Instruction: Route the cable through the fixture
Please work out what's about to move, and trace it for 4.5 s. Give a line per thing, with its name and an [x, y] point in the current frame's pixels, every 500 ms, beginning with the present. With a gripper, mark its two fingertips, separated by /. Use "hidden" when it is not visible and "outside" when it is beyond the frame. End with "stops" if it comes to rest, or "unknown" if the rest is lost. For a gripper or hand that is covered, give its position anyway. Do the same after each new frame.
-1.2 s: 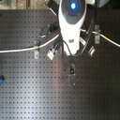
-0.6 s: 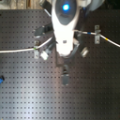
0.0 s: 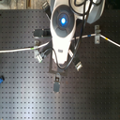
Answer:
white cable with colored markers: [60, 40] [60, 39] [60, 40] [60, 42] [60, 44] stops
robot's right gripper: [62, 42]/[62, 41] [60, 41]/[60, 40] [60, 44]/[60, 43] [59, 43]/[59, 42] [59, 48]/[60, 46] [59, 48]/[59, 47] [59, 47]/[59, 46] [59, 47]/[59, 46] [60, 47]/[60, 45] [59, 46]/[58, 45]

